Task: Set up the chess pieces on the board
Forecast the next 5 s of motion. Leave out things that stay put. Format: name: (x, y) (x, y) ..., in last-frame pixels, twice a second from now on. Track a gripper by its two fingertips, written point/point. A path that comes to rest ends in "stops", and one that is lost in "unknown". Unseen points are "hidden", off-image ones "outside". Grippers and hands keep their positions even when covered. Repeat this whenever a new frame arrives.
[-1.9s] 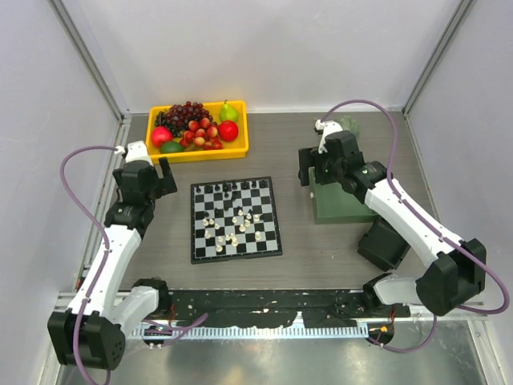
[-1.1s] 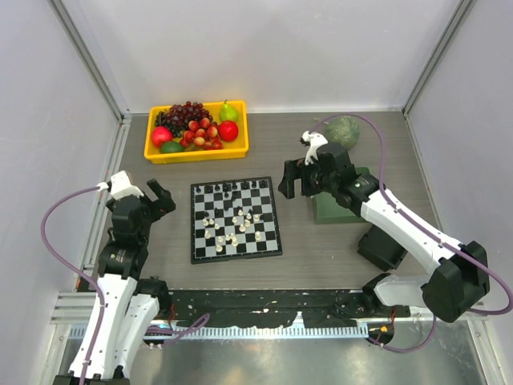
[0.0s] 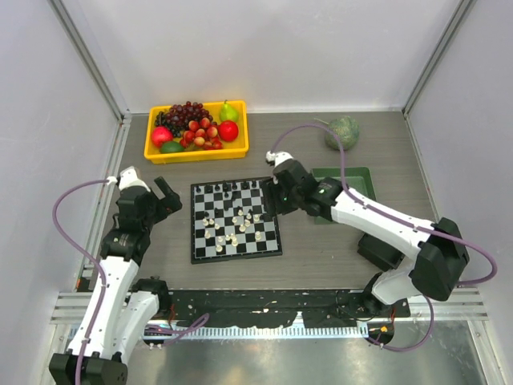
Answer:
robot's left gripper: (151, 208)/(177, 195) (150, 208)/(176, 197) (145, 208)/(173, 197) (143, 209)/(171, 198) stops
robot's right gripper: (265, 209)/(281, 203) (251, 229)/(266, 223) (247, 226)/(257, 221) (249, 218)/(256, 214) (254, 215)/(260, 212) (253, 217)/(258, 215) (254, 218)/(258, 216) (252, 218)/(255, 216) (264, 219)/(267, 218) (269, 240)/(272, 239) (272, 243)/(275, 241)

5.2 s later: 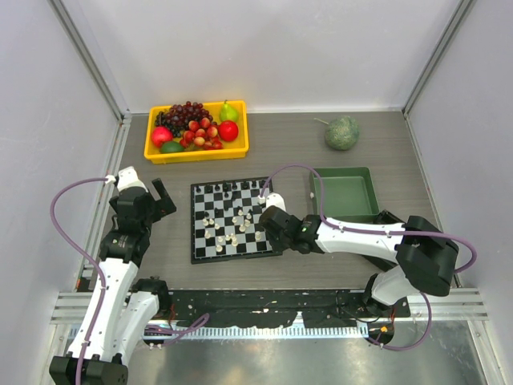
white chess knight: (247, 222) (247, 222) (247, 222) hidden hidden hidden hidden hidden hidden (261, 227) hidden
robot's right gripper: (272, 243)/(275, 242) (266, 239)/(275, 235) (254, 229)/(263, 223) (245, 225)/(253, 221) (244, 221)/(251, 217) (244, 223)/(249, 220) (243, 223)/(248, 220) (245, 223)/(247, 222) (247, 218)/(249, 217) (259, 220)/(261, 219) (259, 243)/(261, 242)

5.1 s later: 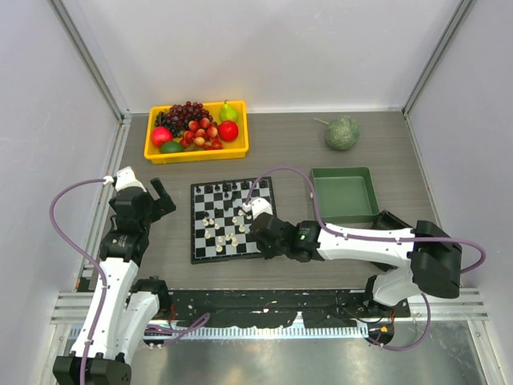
robot's right gripper: (260, 246)/(261, 245) (260, 246)/(261, 245) (261, 246)/(263, 245) (260, 246)/(264, 243) (257, 240)/(268, 234) (252, 230)/(263, 224) (253, 235)/(260, 231) (253, 234)/(256, 233) (251, 235)/(254, 233) (247, 229)/(254, 224) (234, 222)/(242, 217)

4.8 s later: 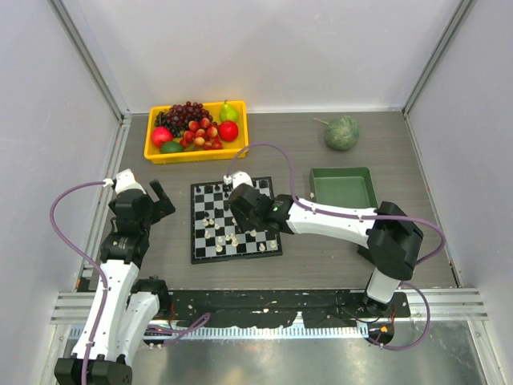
white chess bishop: hidden hidden hidden (247, 234) hidden hidden hidden (252, 247) stops
robot's right gripper: (239, 223)/(248, 218) (237, 228)/(244, 223) (239, 226)/(241, 224) (247, 231)/(249, 230) (250, 242)/(252, 241) (250, 244)/(252, 242) (248, 245)/(253, 242) (244, 231)/(254, 225) (248, 230)/(256, 226) (250, 230)/(254, 228) (249, 231)/(252, 229)

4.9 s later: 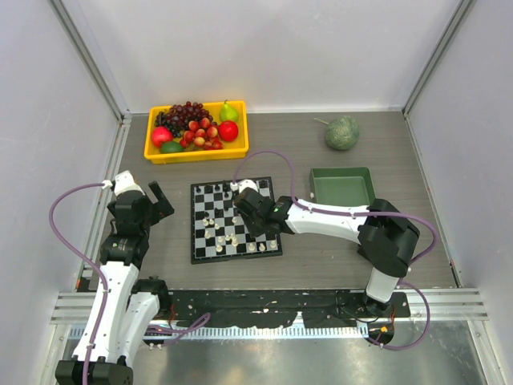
robot's right gripper: (250, 230)/(253, 229) (244, 237)/(247, 235) (239, 243)/(242, 241) (237, 245)/(239, 243) (237, 244)/(240, 242) (238, 246)/(241, 244) (235, 248)/(244, 241) (227, 242)/(236, 235) (231, 242)/(237, 238) (231, 242)/(234, 240) (230, 247)/(232, 245)

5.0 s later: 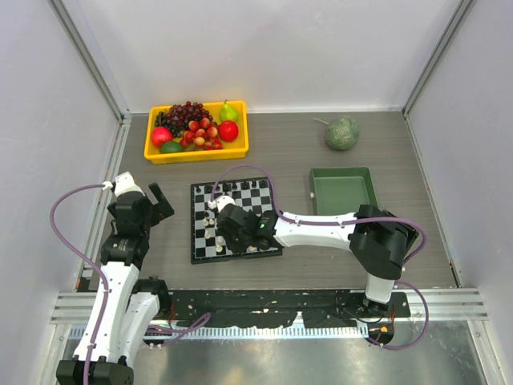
robot's left gripper: (138, 214)/(165, 201) (138, 214)/(165, 201) (139, 214)/(166, 201) (142, 209)/(169, 197) (157, 204)/(184, 196) (175, 231)/(201, 228) (167, 207)/(196, 205) (190, 231)/(208, 229) (201, 232)/(214, 231) stops
robot's right gripper: (229, 247)/(232, 245) (228, 248)/(231, 246) (228, 251)/(236, 245) (218, 230)/(228, 222) (236, 166)/(254, 161) (258, 172)/(273, 169) (238, 213)/(250, 207) (247, 210)/(261, 205) (254, 213)/(267, 207) (258, 211)/(271, 205) (261, 213)/(274, 208)

